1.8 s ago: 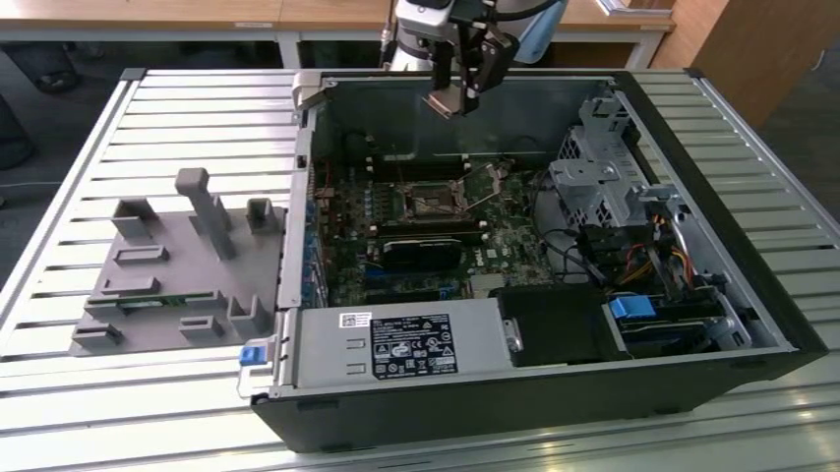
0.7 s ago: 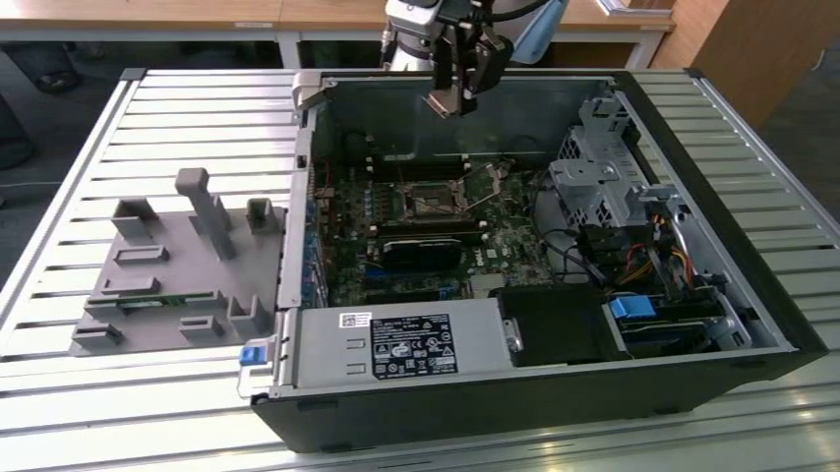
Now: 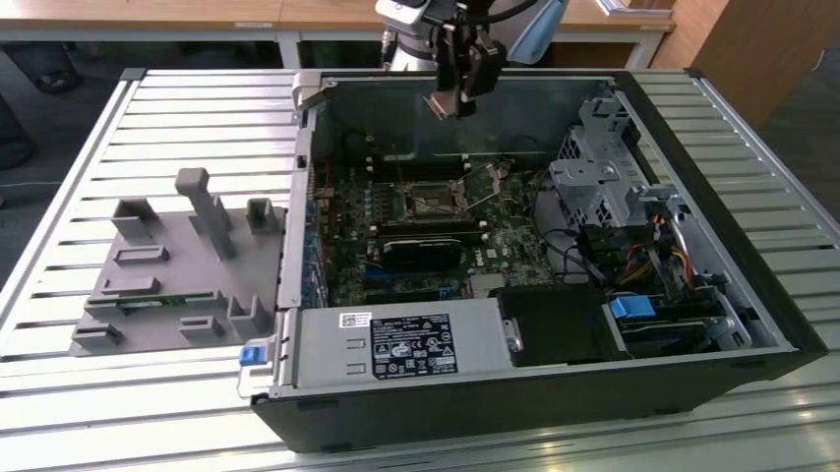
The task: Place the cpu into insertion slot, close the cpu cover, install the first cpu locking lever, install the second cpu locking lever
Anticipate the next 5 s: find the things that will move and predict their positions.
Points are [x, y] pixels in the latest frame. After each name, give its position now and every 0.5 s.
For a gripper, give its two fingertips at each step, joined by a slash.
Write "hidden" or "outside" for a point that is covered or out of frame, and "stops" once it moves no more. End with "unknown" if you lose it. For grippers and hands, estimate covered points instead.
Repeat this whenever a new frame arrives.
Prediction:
cpu chip: [450, 102] [450, 105] [450, 107] [450, 110] [449, 113] [449, 115] [447, 121] [445, 126] [443, 132] [442, 137] [442, 140]
gripper: [465, 139]/[447, 116] [464, 141]/[449, 117] [463, 144]/[451, 119] [462, 147]/[453, 122] [460, 149]/[453, 124] [458, 153]/[451, 128] [455, 157]/[448, 133] [454, 162]/[447, 138] [452, 167]/[446, 143] [451, 172]/[445, 147] [450, 176]/[444, 151]

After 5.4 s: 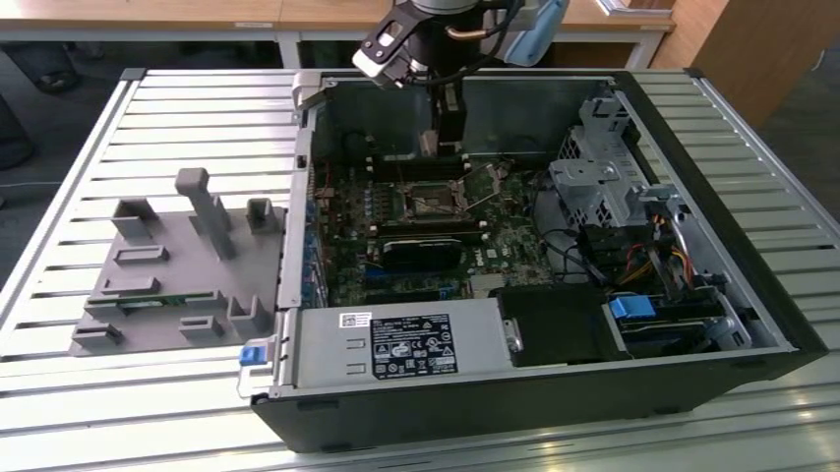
cpu chip: [441, 143] [440, 146] [440, 150] [439, 153] [439, 157] [438, 160] [437, 164] [437, 168] [436, 173] [435, 178] [434, 183]
gripper: [449, 177]/[443, 153] [448, 180]/[442, 155] [446, 184]/[440, 160] [446, 188]/[440, 164] [446, 191]/[440, 167] [446, 193]/[440, 169] [445, 197]/[440, 173] [445, 201]/[439, 177] [444, 205]/[439, 182] [444, 211]/[439, 187] [443, 215]/[438, 191]

